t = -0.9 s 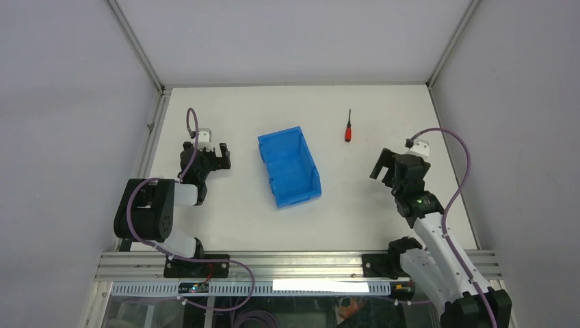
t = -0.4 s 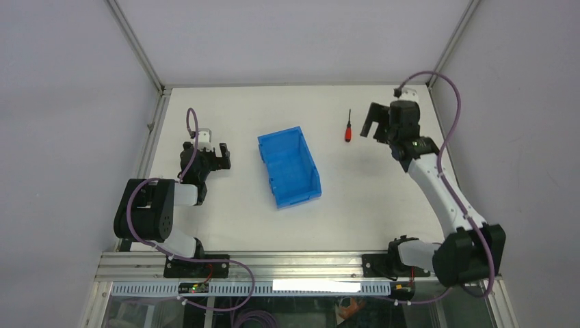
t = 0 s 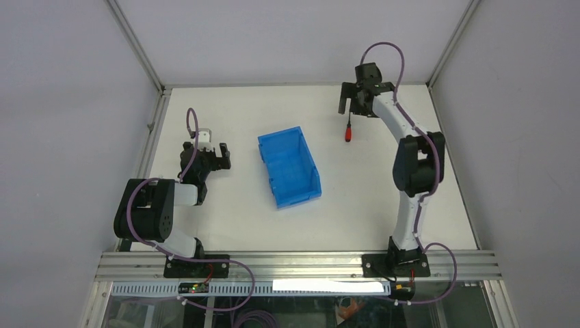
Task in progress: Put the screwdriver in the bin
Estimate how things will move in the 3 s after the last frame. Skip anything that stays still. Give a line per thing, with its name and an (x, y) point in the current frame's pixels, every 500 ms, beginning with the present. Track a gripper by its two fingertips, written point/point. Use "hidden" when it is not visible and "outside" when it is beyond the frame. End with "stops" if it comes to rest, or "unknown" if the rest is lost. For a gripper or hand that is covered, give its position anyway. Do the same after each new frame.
red-handled screwdriver: (348, 129) (348, 129) (354, 121) (308, 113) (291, 151) (292, 169) (293, 178)
robot's right gripper: (343, 112)/(367, 115) (344, 131)/(356, 132) (352, 127)/(354, 128) (312, 114)/(315, 114) (289, 156)/(292, 154) (291, 180)/(295, 178) (281, 166)/(292, 161)

